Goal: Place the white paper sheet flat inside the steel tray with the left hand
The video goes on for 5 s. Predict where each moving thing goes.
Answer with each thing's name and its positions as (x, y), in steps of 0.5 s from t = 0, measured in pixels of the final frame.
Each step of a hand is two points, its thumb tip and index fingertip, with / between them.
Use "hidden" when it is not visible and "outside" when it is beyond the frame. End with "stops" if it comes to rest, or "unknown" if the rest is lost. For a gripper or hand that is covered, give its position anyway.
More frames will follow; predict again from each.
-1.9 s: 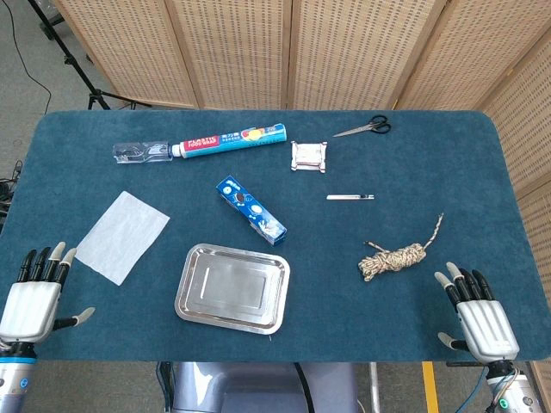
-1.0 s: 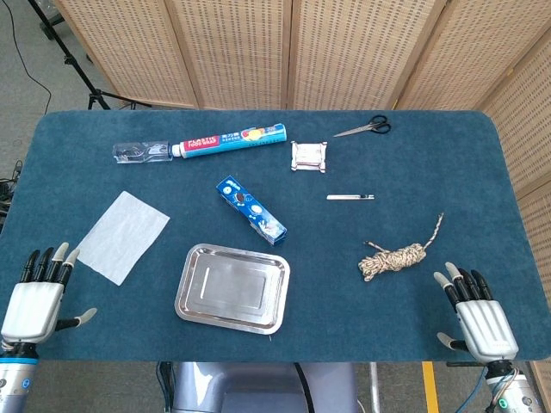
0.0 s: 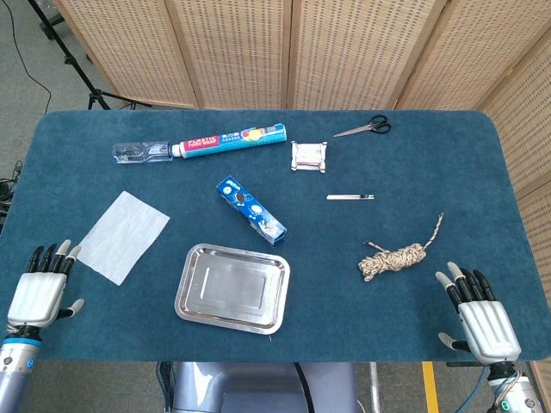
white paper sheet: (121, 237) (121, 237) (121, 237) (121, 237) (121, 237) (121, 239) (121, 237) (117, 233) (112, 233) (108, 236) (110, 238)
left robot hand: (83, 300)/(80, 247) (95, 292)/(92, 241) (108, 290)/(108, 245) (112, 285)/(117, 257) (118, 286)/(124, 262) (122, 289)/(129, 266) (117, 288)/(127, 267) (113, 284)/(122, 264) (110, 279)/(118, 263) (108, 274)/(114, 263) (106, 265)/(110, 261)
right robot hand: (439, 334)/(437, 273) (441, 332)/(439, 272) (443, 331)/(441, 270) (443, 331)/(442, 269) (443, 330)/(443, 268) stops

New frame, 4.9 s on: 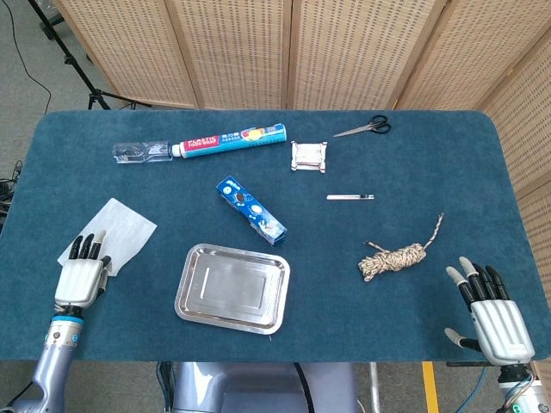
white paper sheet: (108, 240) (113, 231) (119, 224) (147, 224) (186, 235) (219, 247) (230, 263) (227, 278) (231, 283) (240, 284) (240, 285)
left robot hand: (107, 270)/(111, 265) (104, 252)/(109, 248) (111, 230)/(114, 225) (138, 214)/(142, 209) (172, 208)/(176, 204) (198, 217)/(203, 213) (202, 249)/(207, 247) (197, 269)/(201, 267) (200, 279)/(205, 276) (208, 286)/(212, 282) (211, 291)/(215, 286)

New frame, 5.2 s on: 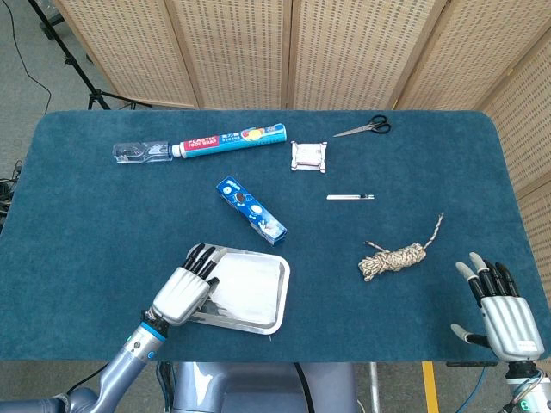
left robot hand: (211, 292)/(215, 287) (214, 298)/(219, 293) (213, 297)/(218, 292) (214, 301)/(219, 297) (214, 306)/(220, 302) (213, 308)/(219, 304) (211, 306)/(217, 302) (210, 301)/(216, 297) (213, 302)/(219, 298) (215, 307)/(220, 303) (216, 313)/(222, 309)

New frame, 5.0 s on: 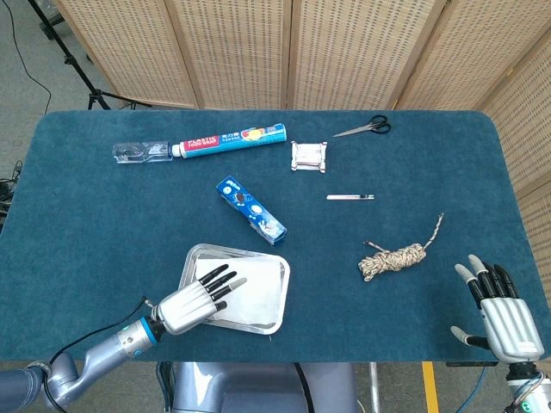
left robot hand: (216, 313)/(222, 309) (205, 305)/(212, 299) (205, 303)/(211, 298) (205, 302)/(212, 297) (205, 302)/(212, 296) (207, 304)/(215, 298) (207, 310)/(216, 303) (205, 314)/(215, 306) (205, 317)/(215, 309) (201, 303)/(215, 285) (211, 294)/(220, 269)

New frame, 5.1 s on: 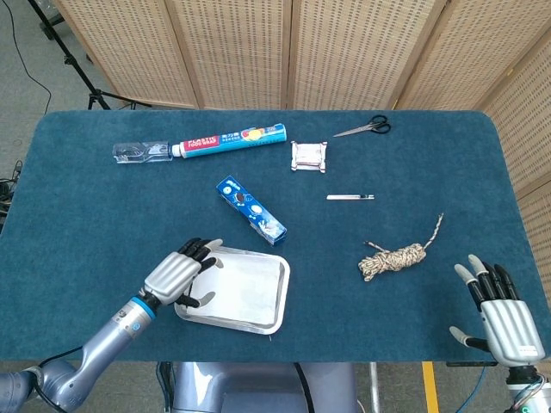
left robot hand: (214, 293)/(222, 267) (232, 300)/(241, 275) (243, 312)/(253, 287) (245, 315)/(254, 290) (250, 314)/(257, 288) (255, 316)/(263, 291) (257, 321)/(264, 295) (257, 323)/(266, 297) (253, 310)/(261, 276) (223, 294)/(227, 247) (166, 291)/(162, 238)

